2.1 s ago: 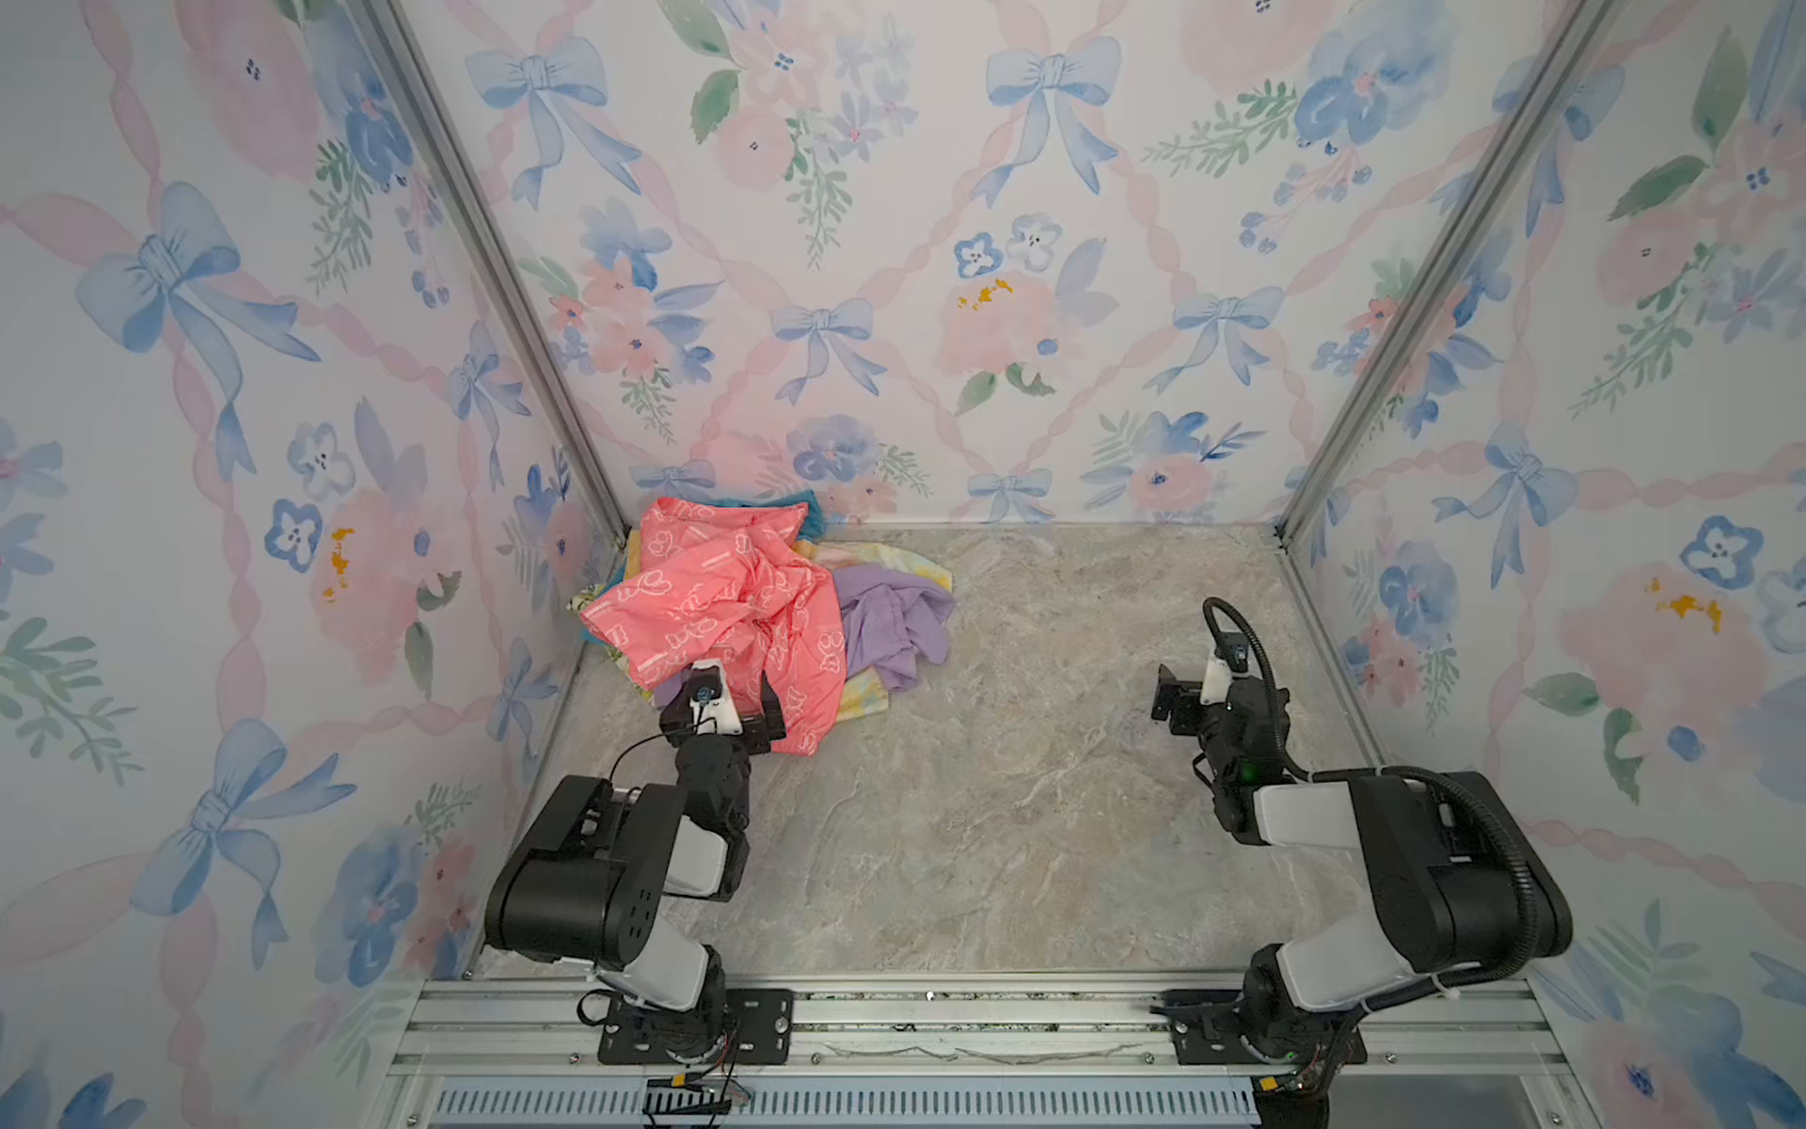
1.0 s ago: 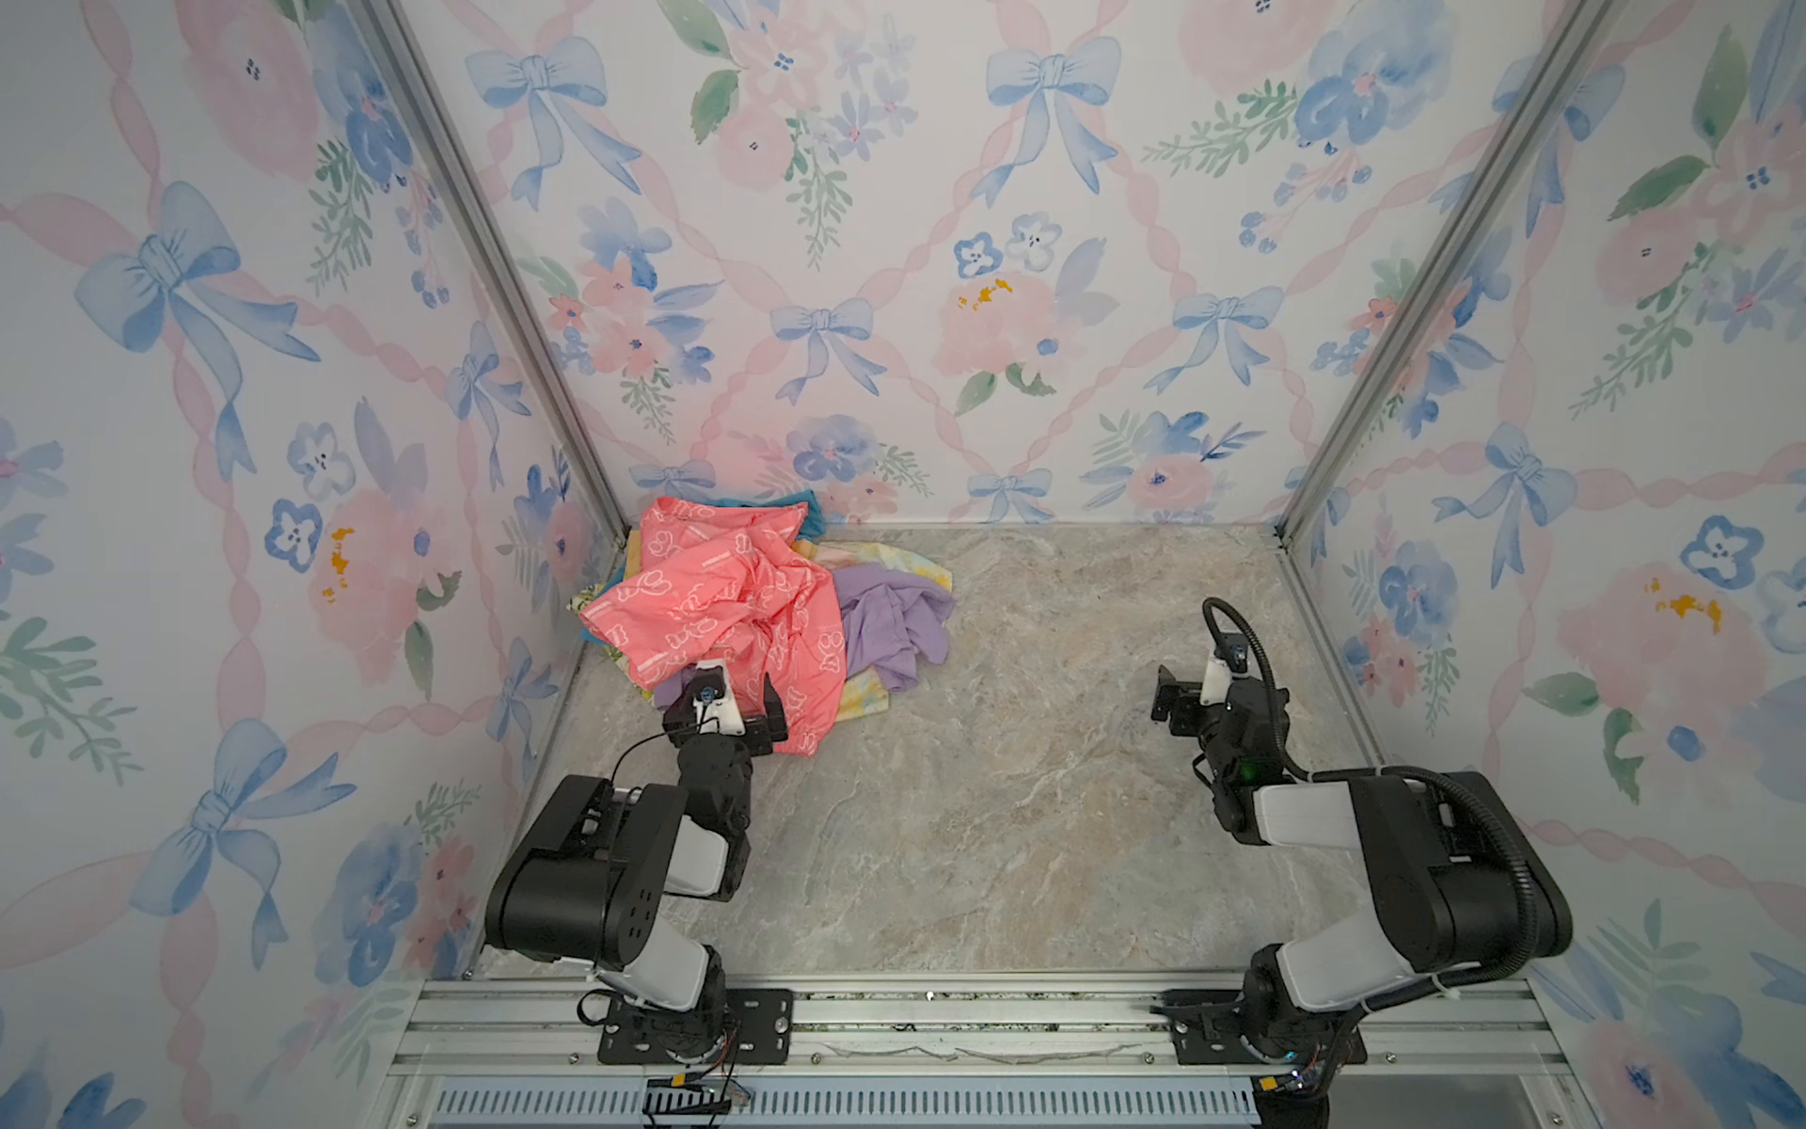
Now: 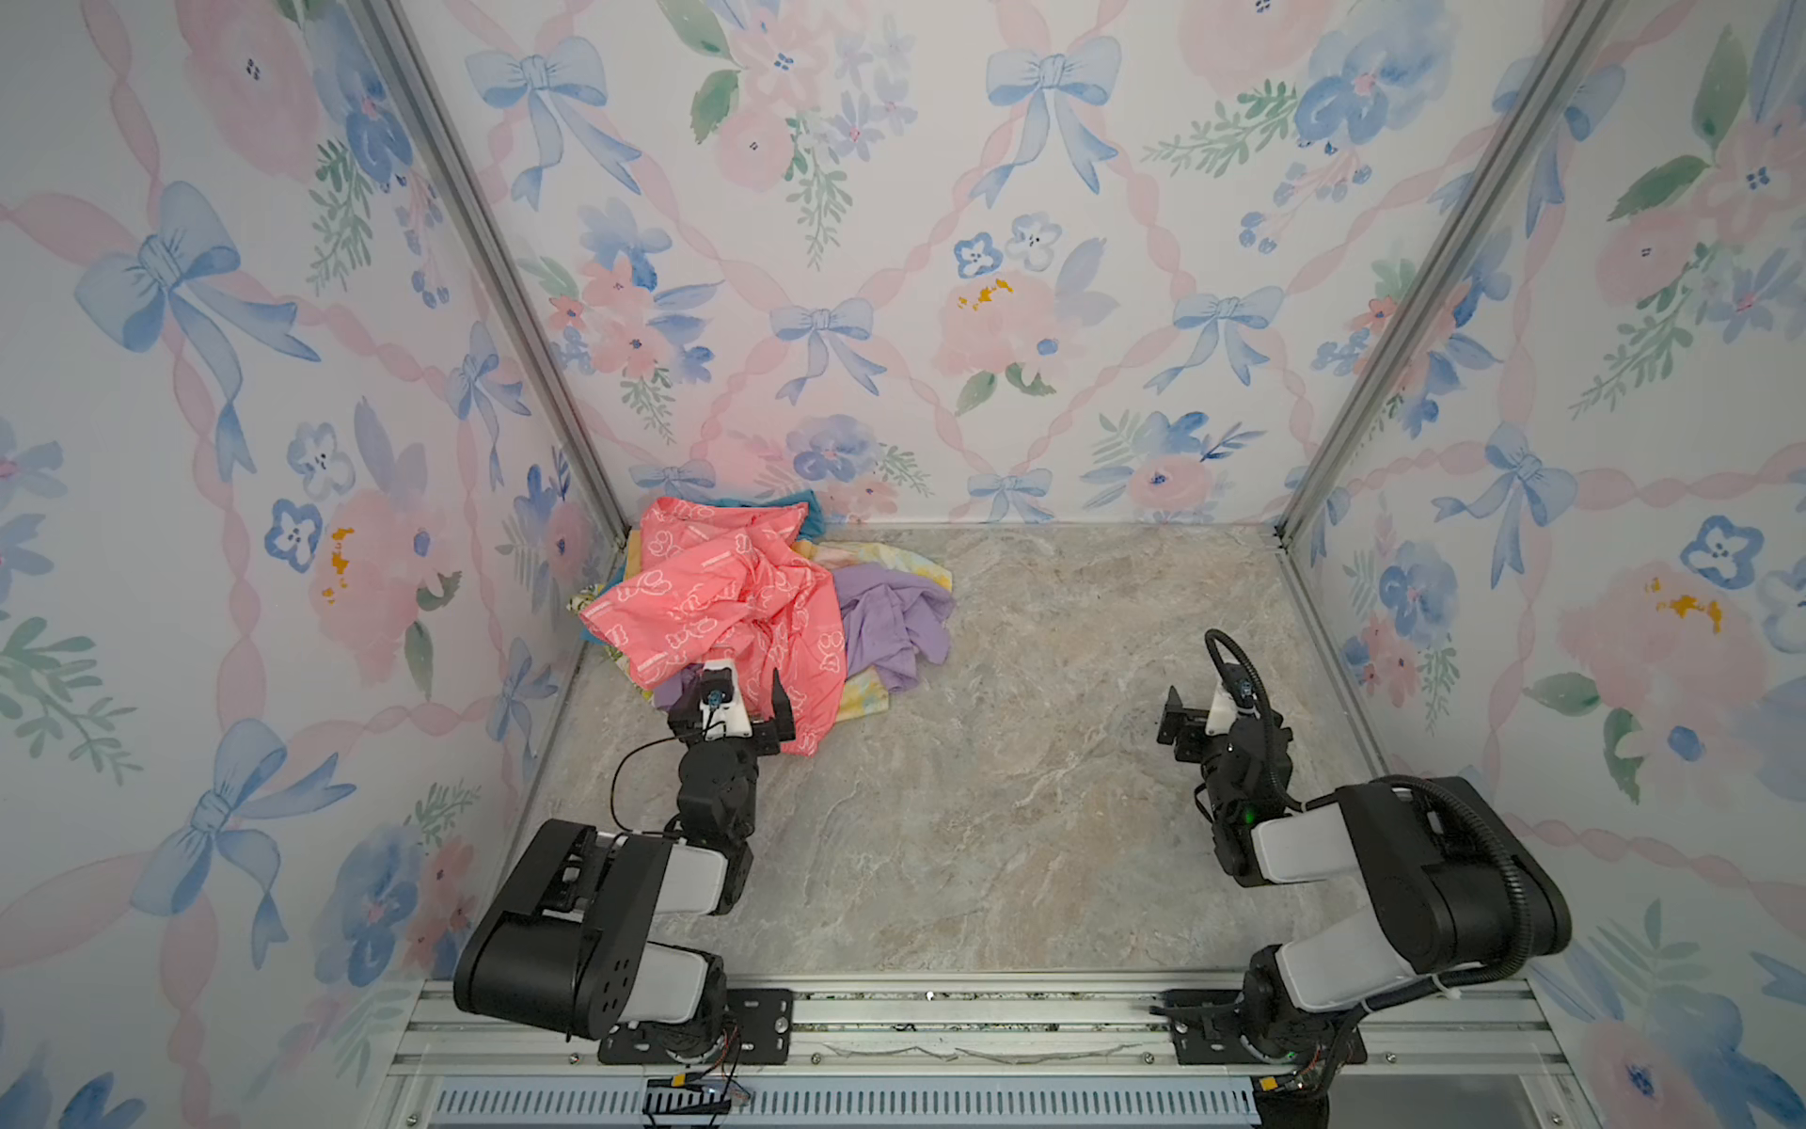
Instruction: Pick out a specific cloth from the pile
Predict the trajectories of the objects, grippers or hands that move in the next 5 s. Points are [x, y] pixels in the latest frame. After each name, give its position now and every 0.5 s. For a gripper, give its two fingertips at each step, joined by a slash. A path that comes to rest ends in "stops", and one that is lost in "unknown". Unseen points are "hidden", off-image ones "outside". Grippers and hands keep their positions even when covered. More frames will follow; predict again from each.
robot's left gripper: [704, 678]/[778, 674] [748, 659]/[825, 666] [758, 614]/[837, 616] [764, 612]/[841, 612] [754, 606]/[828, 601] [790, 615]/[860, 615] stops
robot's right gripper: [1171, 691]/[1242, 698] [1196, 678]/[1273, 693] [1168, 628]/[1248, 642] [1027, 605]/[1099, 610] [922, 622]/[987, 622] [905, 625]/[963, 633] [896, 670]/[934, 695] [872, 686]/[902, 712] [868, 703]/[891, 726] [863, 705]/[879, 723] [861, 698]/[869, 711]

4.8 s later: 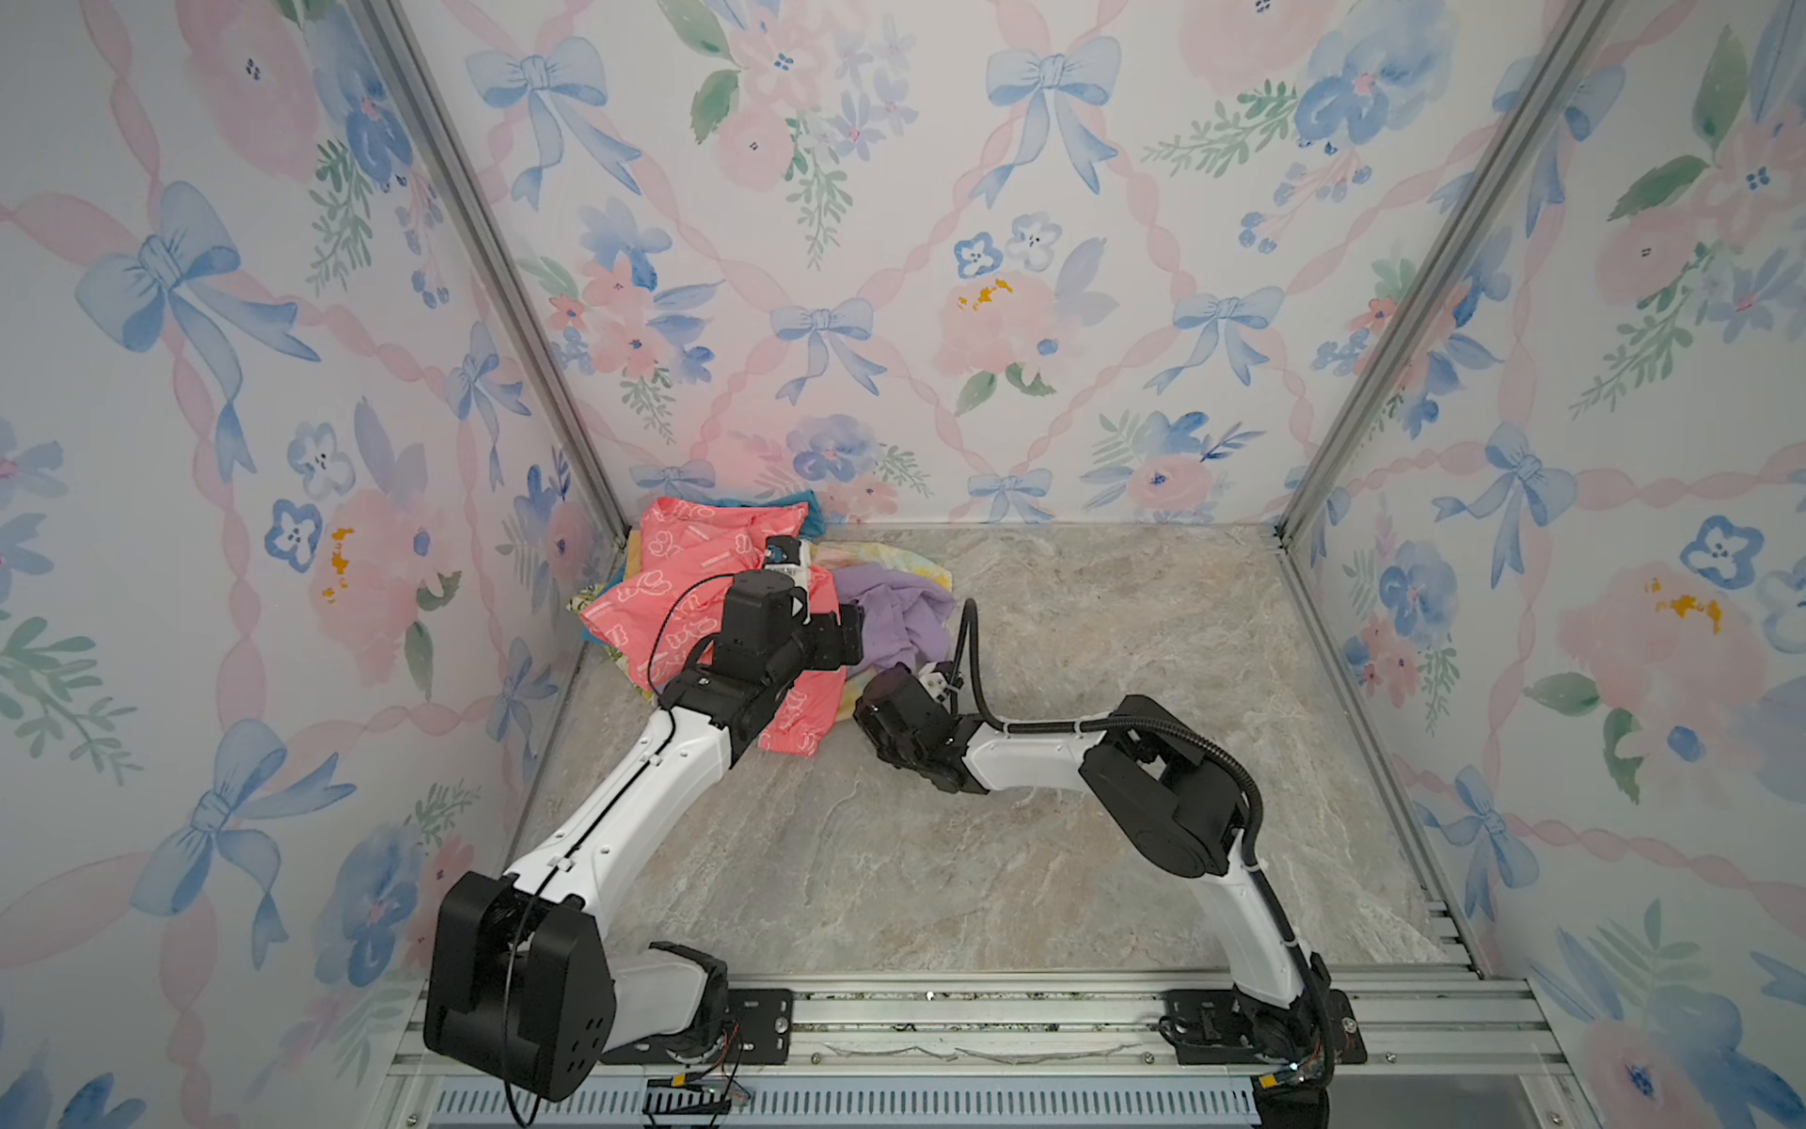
pastel floral cloth: [861, 612] [861, 611] [860, 602] [854, 583] [854, 566] [876, 553] [928, 546] [987, 514] [1095, 522] [1231, 562] [1232, 590]
pink patterned cloth: [728, 610] [727, 609] [725, 601] [723, 581] [722, 572] [735, 583] [768, 607] stops
lavender cloth: [869, 627] [868, 625] [858, 615] [815, 593] [794, 591] [800, 599] [843, 578] [860, 574] [878, 567] stops
robot's left gripper: [793, 613]/[861, 612] [793, 611]/[861, 611] [760, 597]/[830, 590] [739, 583]/[810, 571] [723, 564]/[794, 546] [733, 564]/[802, 547] [737, 570]/[805, 553] [742, 570]/[810, 553] [790, 552]/[857, 544] [838, 555]/[904, 559] [873, 580]/[936, 589]
robot's right gripper: [861, 698]/[873, 715] [862, 689]/[863, 690] [853, 634]/[854, 635] [847, 549]/[848, 550] [842, 470]/[843, 471] [878, 441]/[880, 442] [903, 390]/[905, 390] [966, 310]/[968, 310] [1182, 271]/[1184, 272] [1298, 340]/[1300, 341] [1305, 421]/[1307, 422]

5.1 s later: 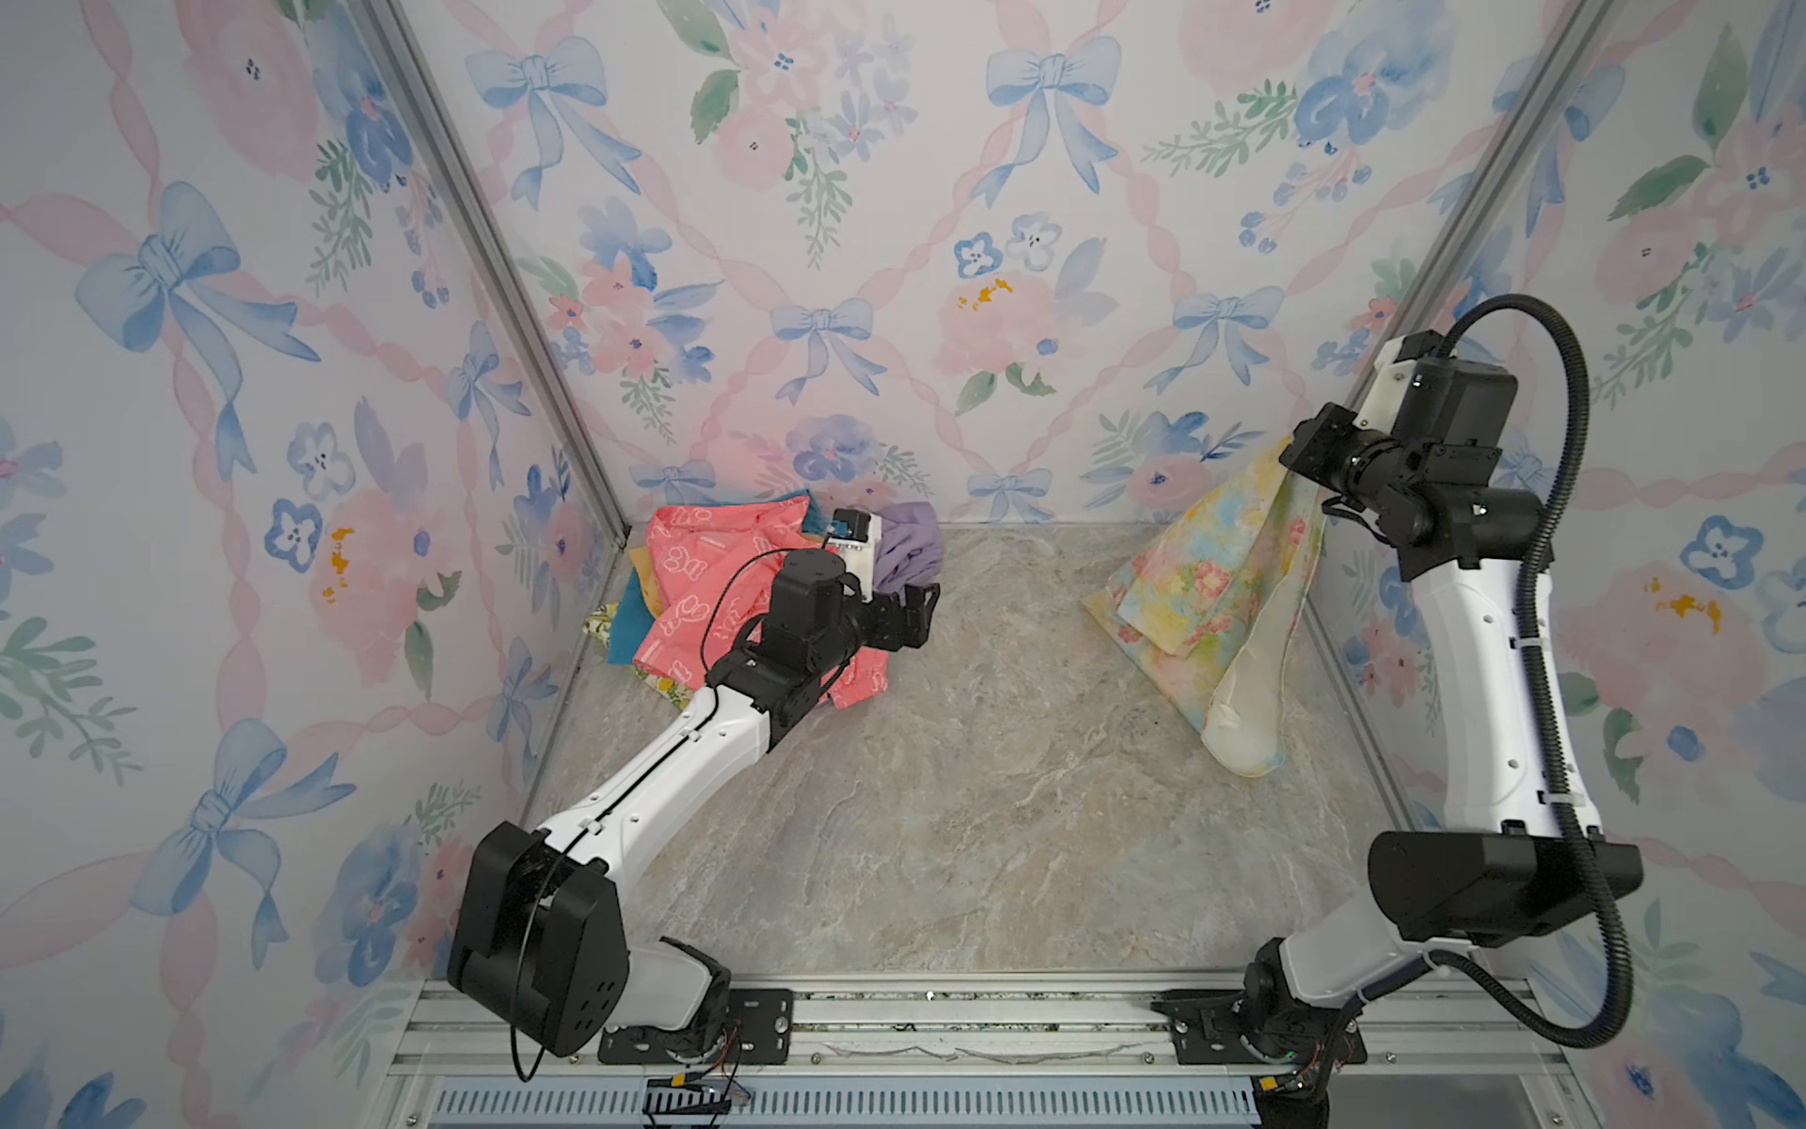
pastel floral cloth: [1219, 596] [1228, 618] [1218, 644] [1209, 656] [1202, 650] [1190, 635] stops
robot's left gripper: [873, 580]/[936, 590] [869, 581]/[933, 590] [870, 582]/[933, 591] [868, 582]/[931, 590] [857, 579]/[921, 587] [836, 576]/[901, 580] [828, 579]/[895, 582] [833, 584]/[904, 592] [746, 619]/[824, 616] [691, 663]/[768, 646] [691, 678]/[764, 664]
robot's right gripper: [1299, 428]/[1301, 429] [1287, 438]/[1289, 439] [1259, 557]/[1260, 558] [1204, 631]/[1206, 632] [1167, 642]/[1168, 642] [1148, 609]/[1149, 610] [1109, 576]/[1150, 581] [1149, 516]/[1227, 520] [1173, 606]/[1257, 603] [1184, 664]/[1267, 666] [1192, 700]/[1268, 710]

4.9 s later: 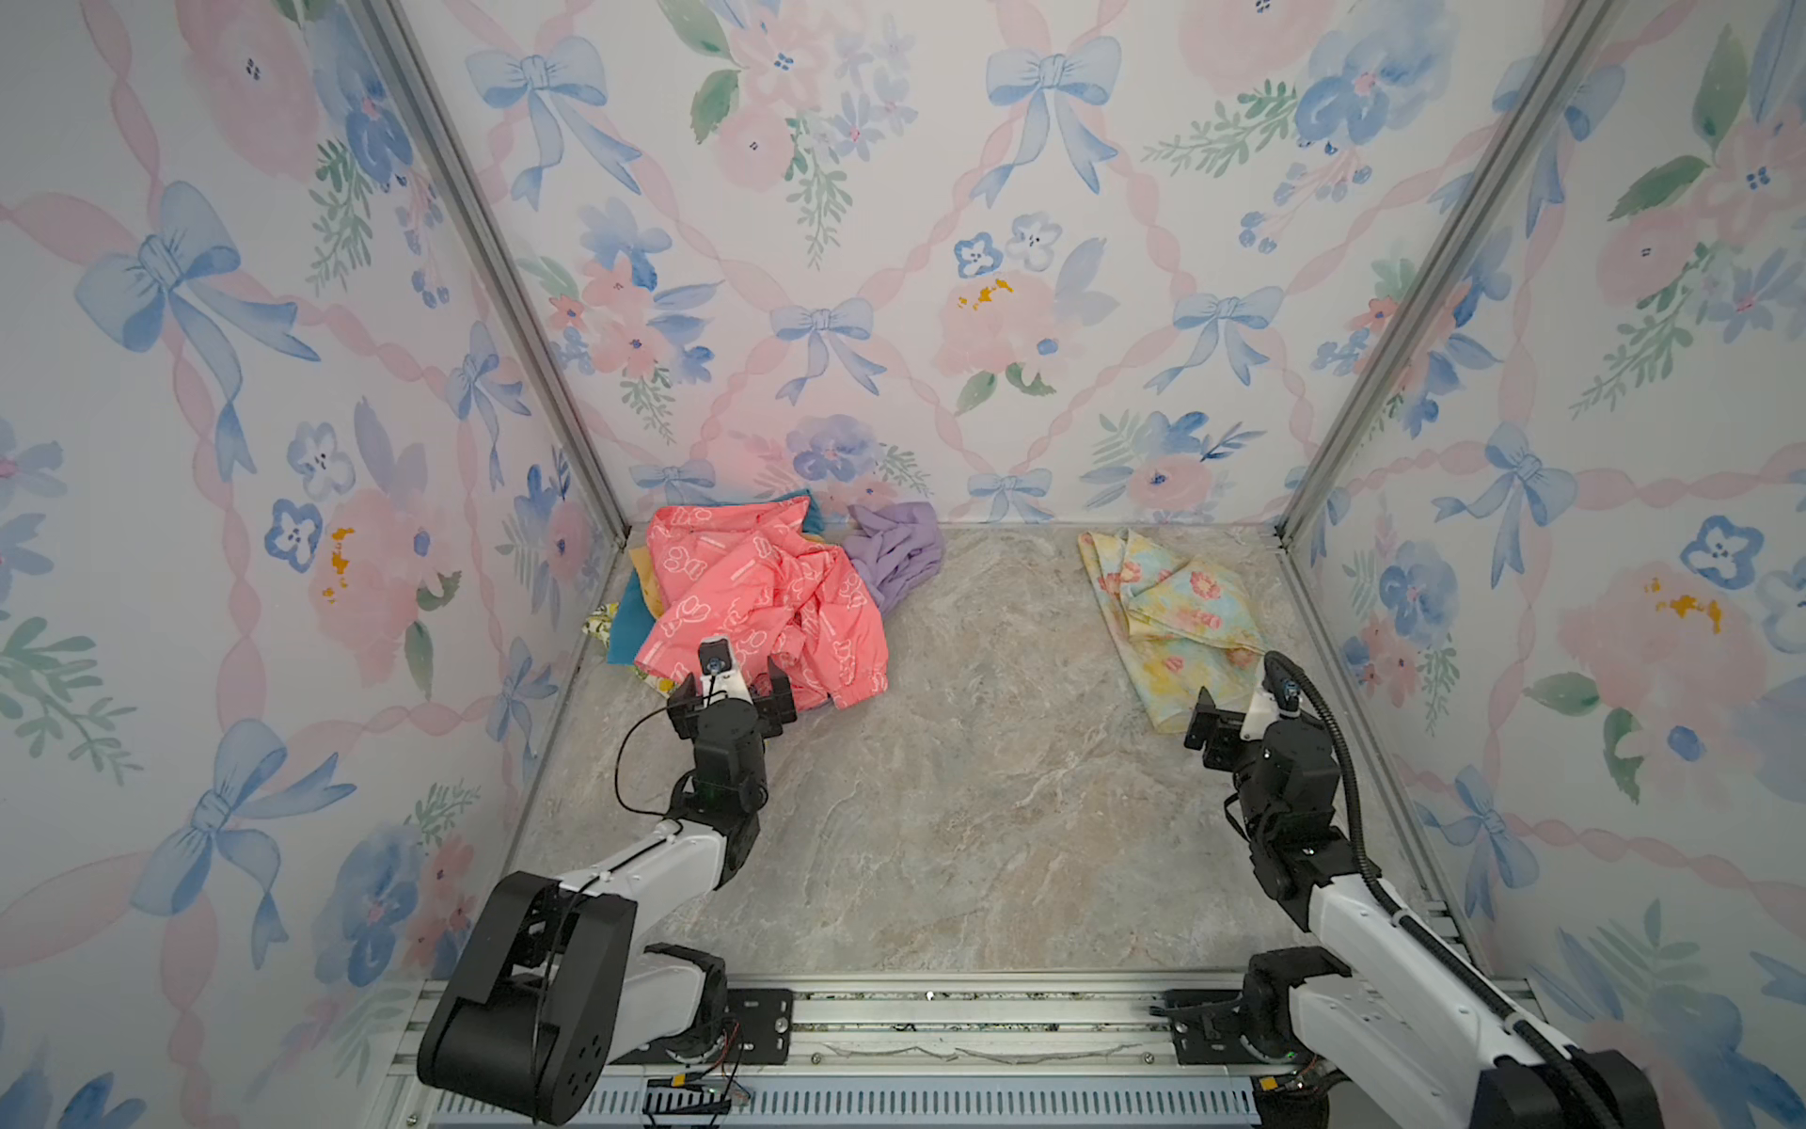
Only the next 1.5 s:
robot's right gripper: [1201, 692]/[1279, 703] [1185, 687]/[1259, 697] [1175, 691]/[1248, 699] [1167, 667]/[1236, 670]

